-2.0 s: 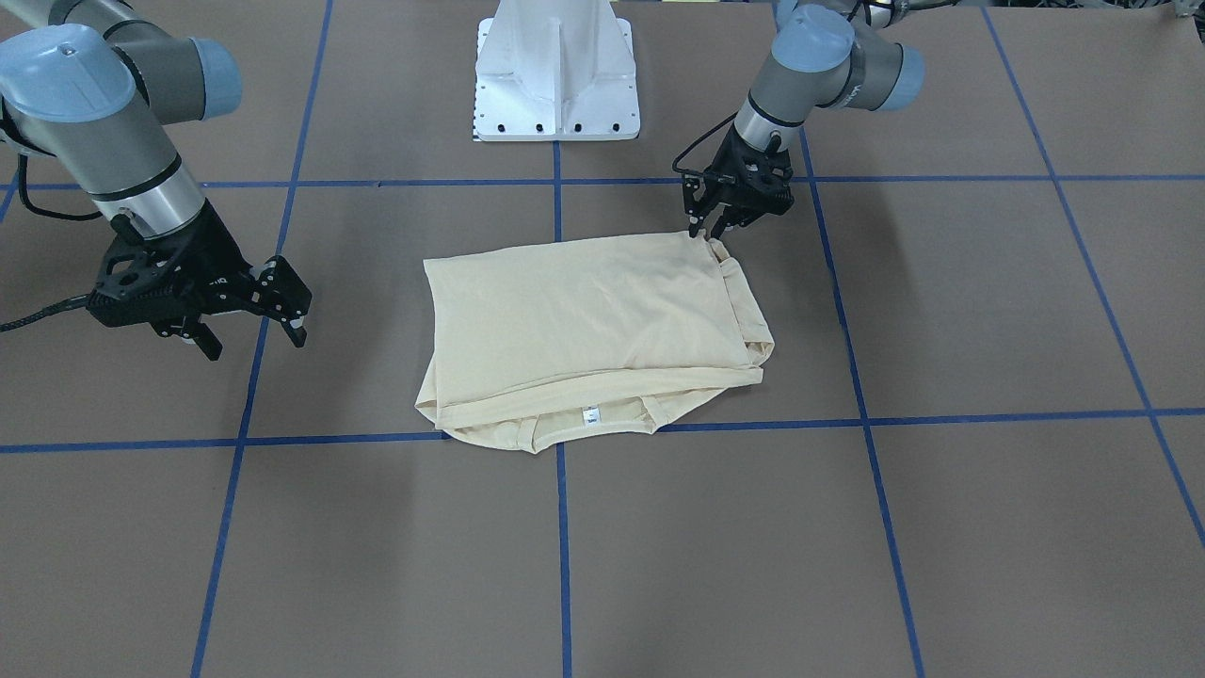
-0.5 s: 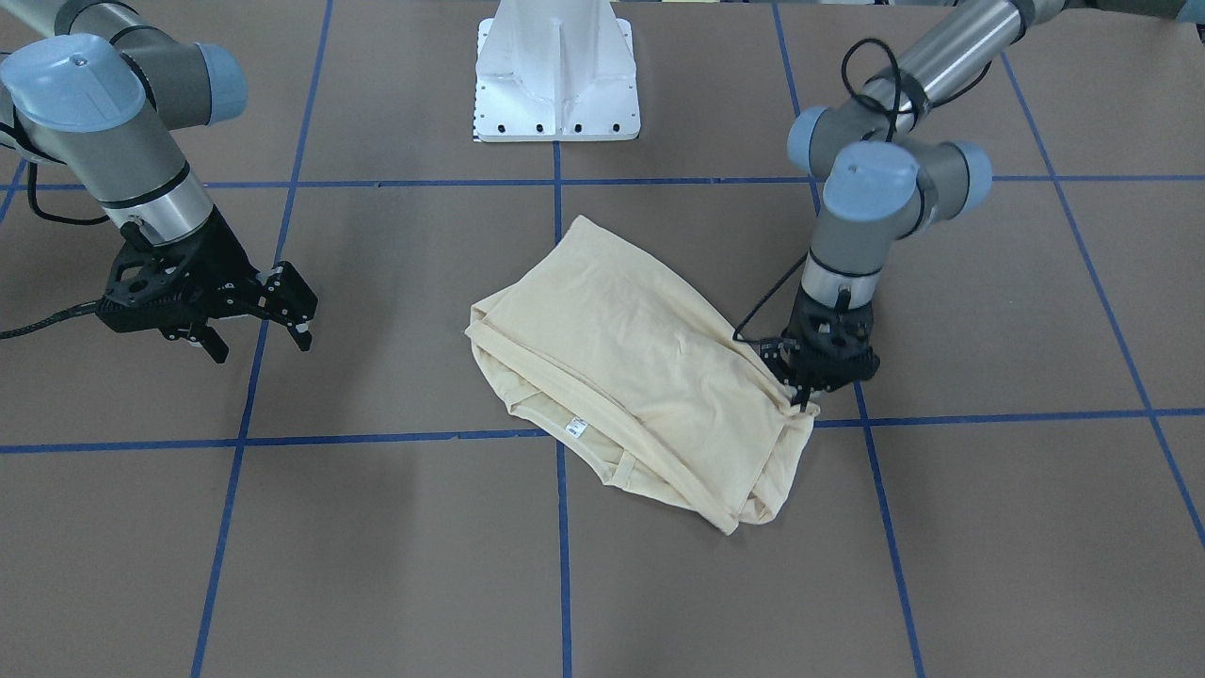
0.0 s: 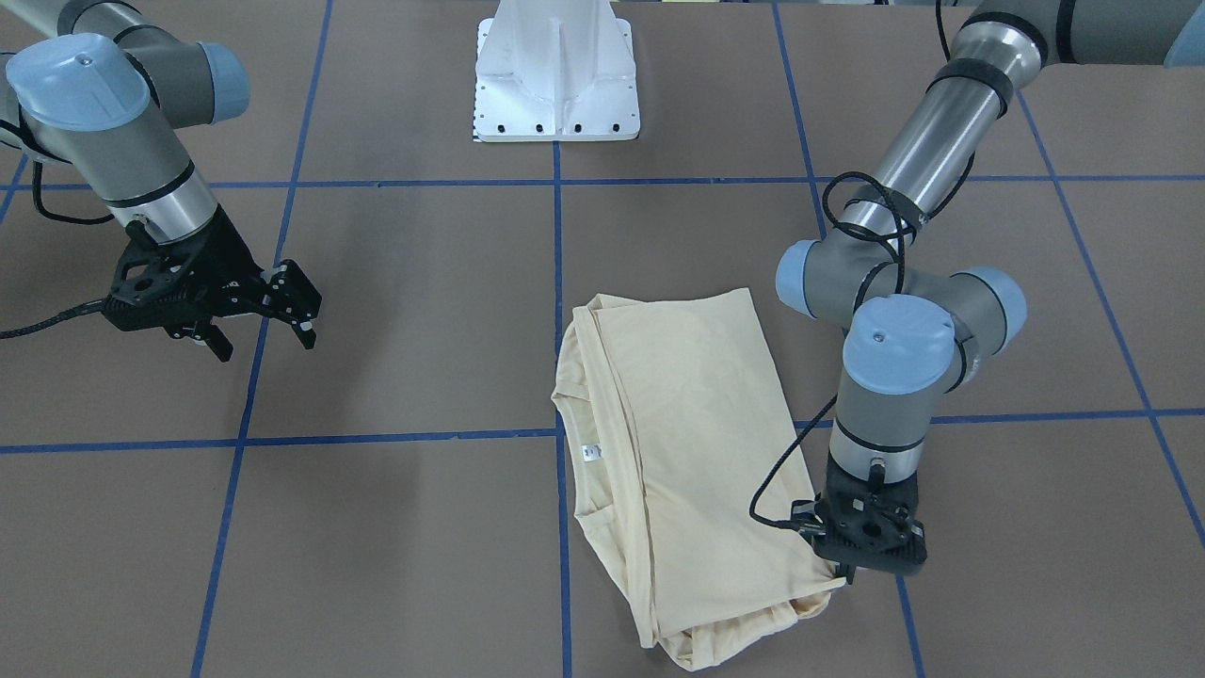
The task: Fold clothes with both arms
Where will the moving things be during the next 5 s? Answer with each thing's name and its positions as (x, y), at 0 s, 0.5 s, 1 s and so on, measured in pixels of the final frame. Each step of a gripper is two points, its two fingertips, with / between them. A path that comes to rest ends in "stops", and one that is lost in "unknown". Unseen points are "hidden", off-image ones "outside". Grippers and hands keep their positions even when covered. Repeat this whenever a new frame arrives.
cream shirt: (689, 473) (700, 478) (700, 478) (700, 478) (700, 478) (700, 478) (700, 478) (700, 478) (623, 422) (599, 404) (584, 392)
robot's left gripper: (847, 577)/(846, 576) (887, 566)/(839, 550) (910, 534)/(831, 505) (907, 530)/(828, 501) (905, 530)/(826, 500) (905, 530)/(826, 500) (905, 529)/(826, 500) (903, 528)/(825, 499) (898, 525)/(820, 498) stops
robot's right gripper: (312, 343)/(236, 355) (419, 364)/(347, 370) (574, 402)/(513, 396) (589, 405)/(559, 402) (586, 405)/(555, 402) (577, 400)/(560, 398) (576, 397)/(564, 395) (563, 391)/(561, 391) (499, 324)/(498, 324) (477, 282)/(476, 282) (467, 287)/(464, 287)

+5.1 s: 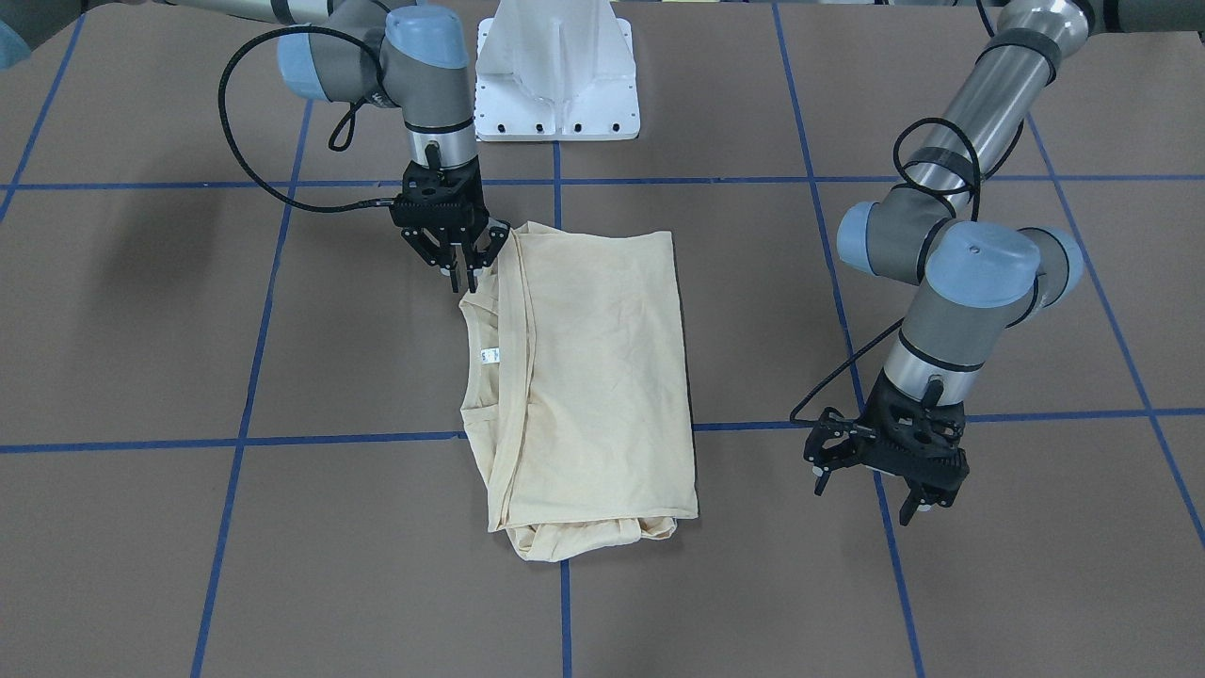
robot's right gripper: (474, 290)/(460, 290) (532, 311)/(467, 306) (542, 349)/(476, 339) (542, 366)/(477, 353) (531, 371)/(468, 358) (511, 376)/(447, 362) (458, 385)/(392, 372) (434, 373)/(365, 363) (505, 387)/(433, 381) (526, 441)/(456, 433) (479, 465)/(408, 459)

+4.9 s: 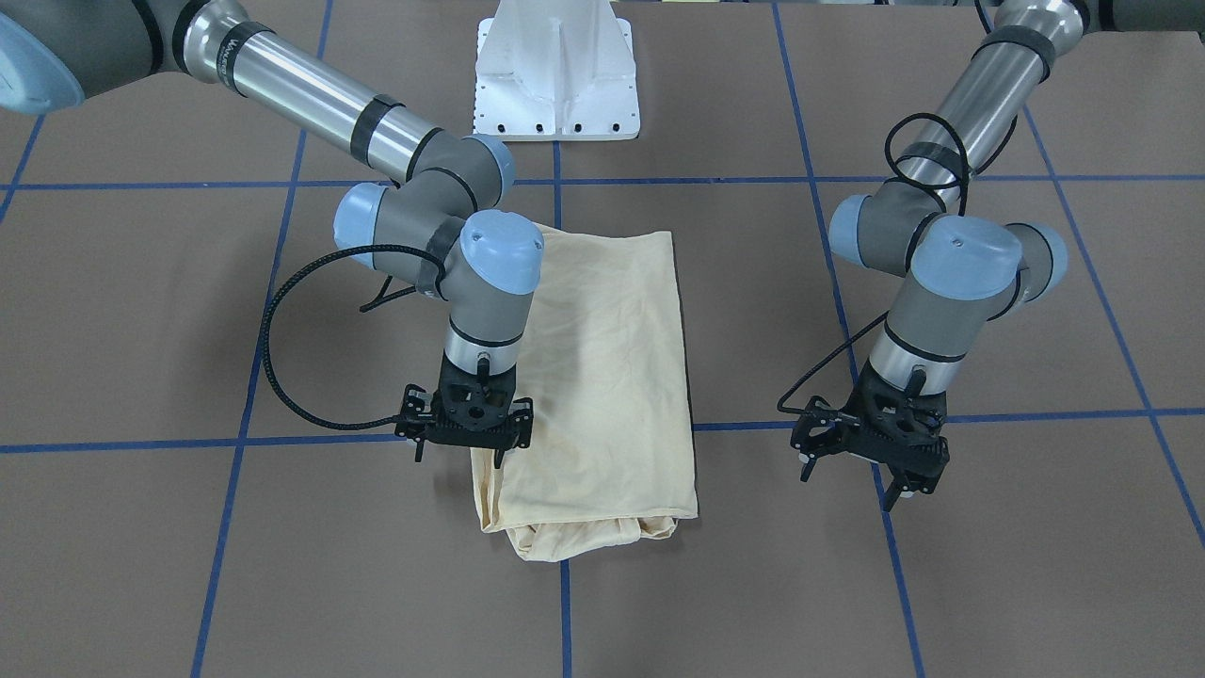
robot's left gripper: (883, 505)/(808, 478) (881, 504)/(806, 477) (869, 493)/(794, 468) (801, 375)/(735, 354) (725, 277)/(665, 264) (701, 258)/(656, 250) (683, 251)/(651, 244) (680, 253)/(651, 248) (678, 254)/(649, 249) (661, 248)/(655, 247) (654, 241)/(653, 241)
robot's right gripper: (493, 462)/(422, 456) (426, 471)/(352, 468) (433, 425)/(353, 425) (429, 315)/(354, 315) (438, 272)/(369, 273) (430, 266)/(364, 270) (434, 264)/(368, 268) (438, 262)/(372, 266) (438, 262)/(372, 266) (440, 261)/(374, 266) (462, 269)/(398, 271)

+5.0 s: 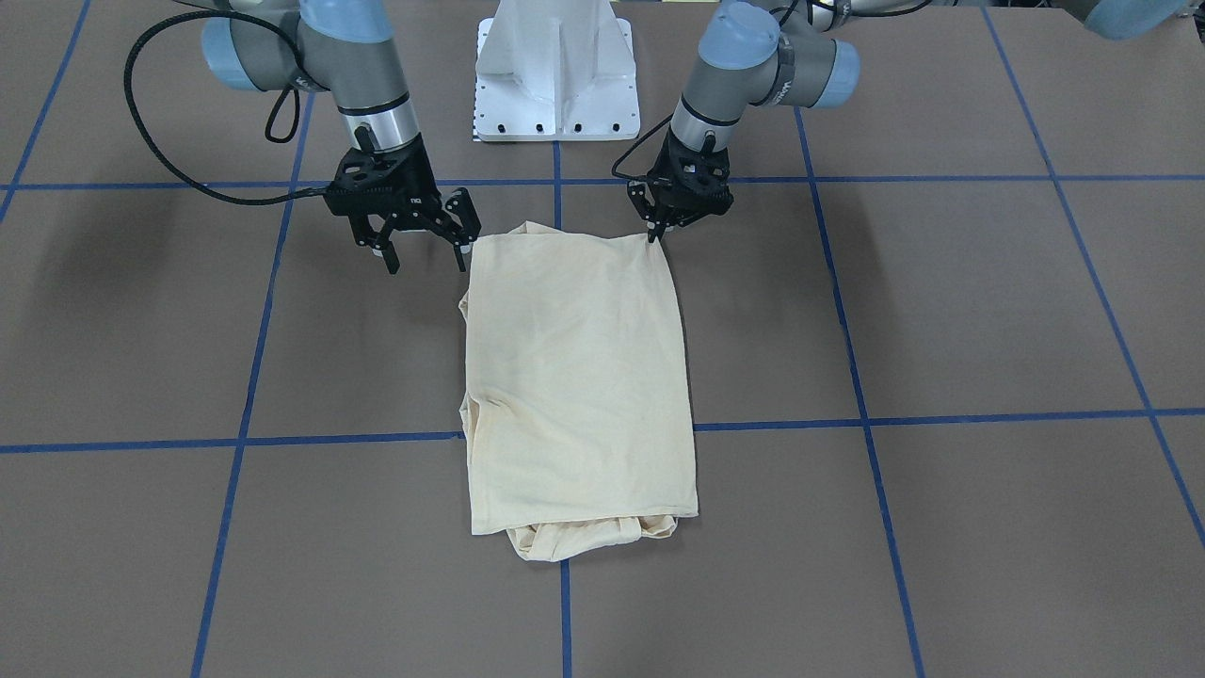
cream shirt: (580, 388) (580, 388) (580, 388) (580, 388) (580, 388) (580, 388) (570, 351) (562, 315) (565, 310) (567, 333) (569, 361)
robot's left gripper: (654, 241)/(653, 241) (654, 241)/(653, 241) (654, 241)/(654, 241) (654, 241)/(654, 241) (654, 241)/(654, 240) (653, 239)/(653, 239) (642, 202)/(642, 202) (644, 120)/(644, 119) (648, 161)/(647, 161) (666, 254)/(666, 253) (674, 362)/(673, 362)
robot's right gripper: (464, 269)/(400, 272) (496, 297)/(446, 294) (494, 309)/(454, 306) (492, 307)/(462, 305) (488, 303)/(471, 302) (481, 301)/(478, 301) (472, 265)/(469, 265) (454, 209)/(451, 210) (468, 253)/(465, 253) (469, 318)/(466, 318) (475, 358)/(471, 358)

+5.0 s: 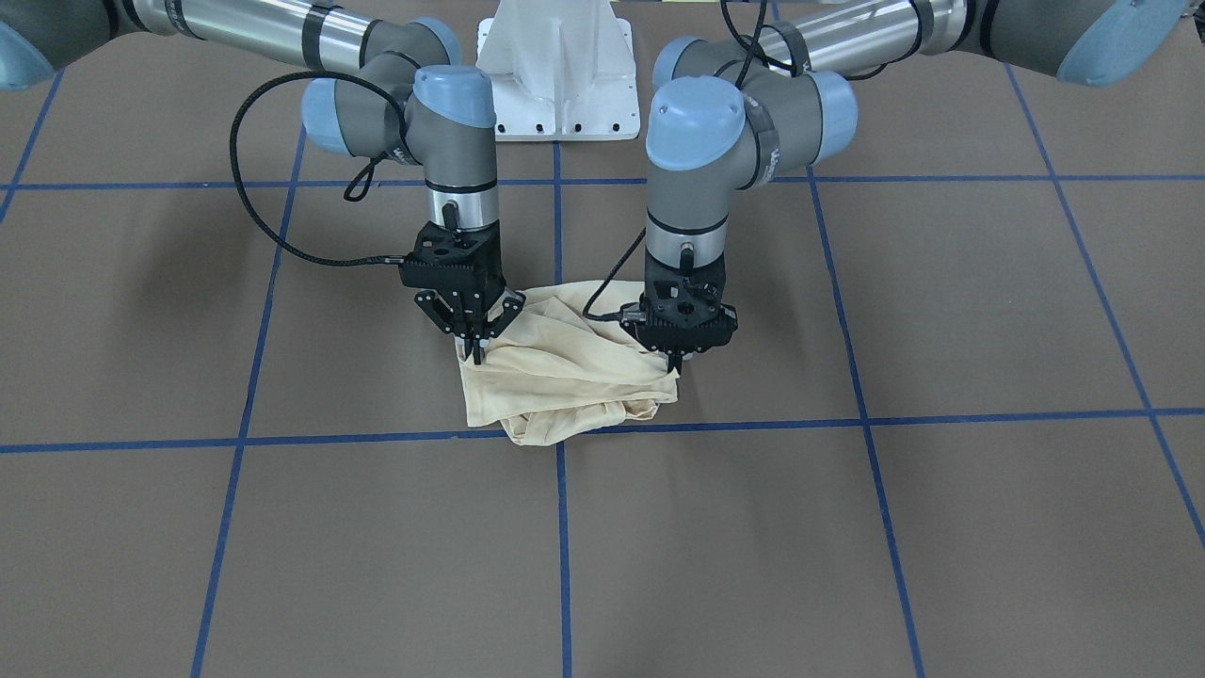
cream shirt: (569, 362) (573, 368) (576, 373) (576, 373) (576, 373) (575, 378) (574, 392) (572, 403) stops
robot's left gripper: (675, 365)/(674, 365) (714, 434)/(692, 432) (852, 443)/(775, 415) (891, 439)/(814, 408) (892, 439)/(815, 408) (893, 439)/(816, 408) (893, 438)/(816, 408) (898, 431)/(822, 401) (900, 428)/(824, 398) (969, 375)/(888, 345) outside/(1124, 294)
robot's right gripper: (476, 359)/(472, 359) (489, 393)/(469, 391) (560, 365)/(489, 359) (626, 334)/(560, 318) (631, 329)/(577, 308) (604, 344)/(576, 333) (559, 395)/(559, 395) (565, 482)/(561, 481) (607, 441)/(539, 432) (450, 371)/(364, 373) (95, 313)/outside

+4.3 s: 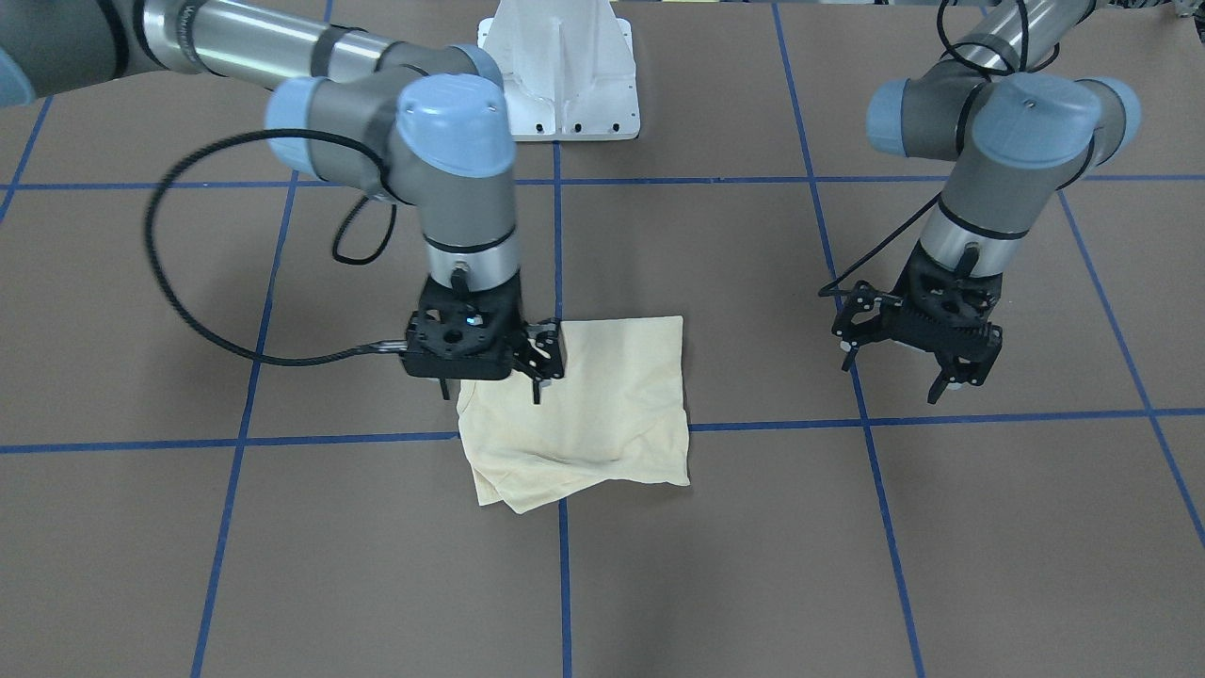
robot's left gripper: (926, 400)/(848, 369) (1127, 339)/(1033, 309) outside outside outside outside outside outside stops
robot's right gripper: (534, 398)/(453, 394) (220, 330)/(123, 343) outside outside outside stops

